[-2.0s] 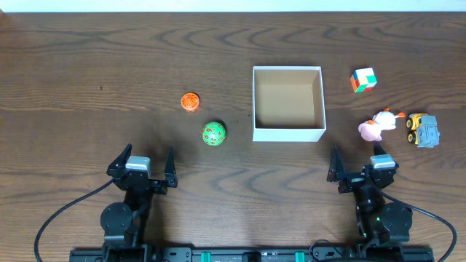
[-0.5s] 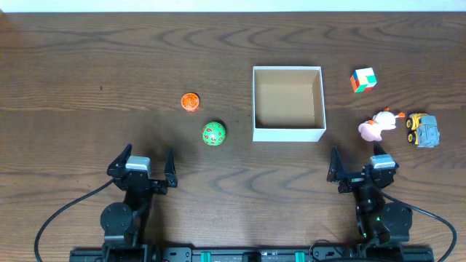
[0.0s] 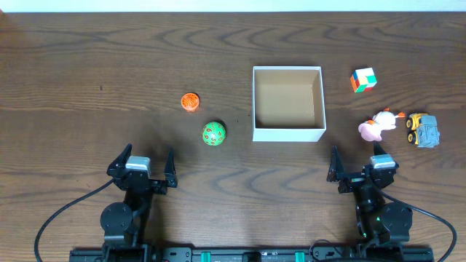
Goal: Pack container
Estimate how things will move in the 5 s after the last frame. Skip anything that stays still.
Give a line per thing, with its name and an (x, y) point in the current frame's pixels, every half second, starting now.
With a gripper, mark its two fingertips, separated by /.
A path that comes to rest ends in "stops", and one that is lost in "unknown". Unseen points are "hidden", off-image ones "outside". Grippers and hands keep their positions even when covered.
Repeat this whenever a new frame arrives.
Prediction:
robot's right gripper: (334, 147)/(373, 144) (332, 145)/(372, 138) (352, 115)/(400, 109) (337, 77)/(377, 73) (377, 59)/(421, 60) (371, 67)/(409, 68) (363, 78)/(398, 71) (355, 86)/(387, 79) (351, 85)/(381, 79) (353, 84)/(377, 79) (356, 83)/(374, 79)

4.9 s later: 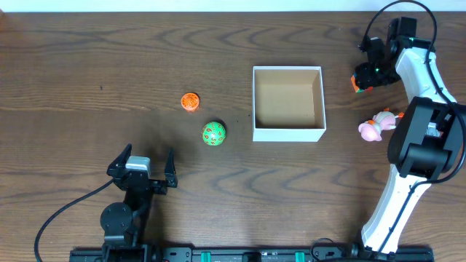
multicolored puzzle cube: (363, 80) (363, 79) (362, 60) (327, 53) (302, 60) (299, 76) (301, 85) (304, 97) stops
robot's right gripper: (356, 83)/(374, 79) (358, 81)/(373, 78) (361, 71)/(378, 70) (317, 46)/(336, 45) (293, 59)/(312, 61) (290, 75)/(308, 76) (291, 83)/(310, 84) (292, 82)/(311, 84) (289, 67)/(315, 68) (377, 67)/(428, 73) (407, 89)/(457, 93)

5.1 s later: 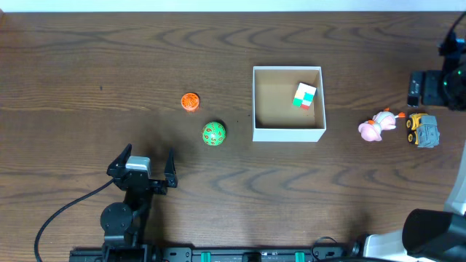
yellow and gray toy truck: (423, 130) (423, 130) (423, 130) (423, 130) (423, 130) (423, 130) (423, 130) (424, 129) (423, 128) (412, 73) (360, 92)
robot's right gripper: (415, 96)/(465, 101) (425, 113)/outside (422, 127)/(464, 124) (411, 132)/(448, 131) (410, 130)/(445, 129) (413, 132)/(443, 131) (415, 134)/(444, 134) (419, 134)/(439, 134) (421, 131)/(438, 131) (409, 74)/(427, 71) (315, 65)/(332, 52)

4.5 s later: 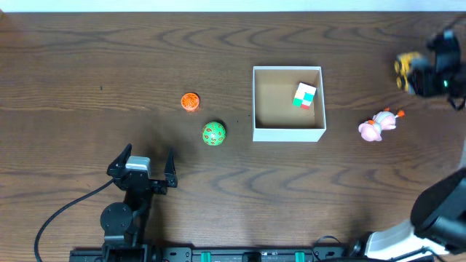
yellow and gray toy truck: (412, 73) (360, 92) (308, 112) (278, 119) (272, 119) stops
robot's right gripper: (409, 74)/(427, 71) (315, 65)/(332, 52) (298, 84)/(312, 70) (304, 82)/(324, 68) (317, 89)/(352, 73) (372, 96)/(413, 107) (368, 94)/(396, 118) (370, 111)/(396, 135) (367, 110)/(392, 135) (367, 120)/(385, 138) (373, 125)/(378, 131)

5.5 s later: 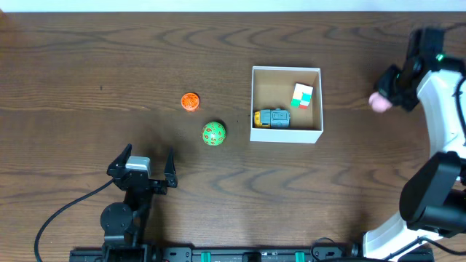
pink and white toy duck: (387, 94) (349, 49) (305, 59) (302, 64) (299, 68) (296, 70) (294, 71) (288, 74) (302, 111) (300, 117) (299, 117)
robot's right gripper: (387, 90)/(387, 90) (345, 45)/(346, 46) (302, 62)/(305, 62) (301, 74)/(303, 74) (295, 74)/(295, 74) (297, 59)/(297, 59) (297, 69)/(297, 69) (296, 77)/(297, 75) (295, 79)/(302, 68) (280, 62)/(308, 37) (352, 51)/(393, 55)

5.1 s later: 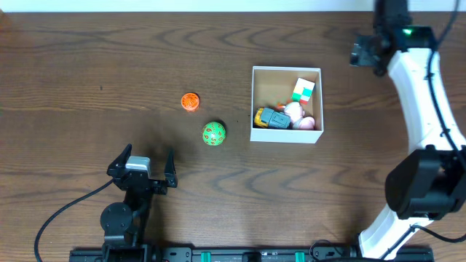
robot's left gripper: (131, 145)/(170, 149) (131, 145)/(170, 149) (131, 145)/(170, 149) (131, 145)/(170, 149) (146, 147)/(183, 157) (159, 127)/(192, 137) (171, 122)/(207, 134) (183, 113)/(219, 120) (191, 120)/(225, 126) (193, 125)/(226, 131) (192, 132)/(224, 138)
robot's right gripper: (367, 57)/(407, 64) (384, 83)/(419, 98) (373, 96)/(405, 111) stops

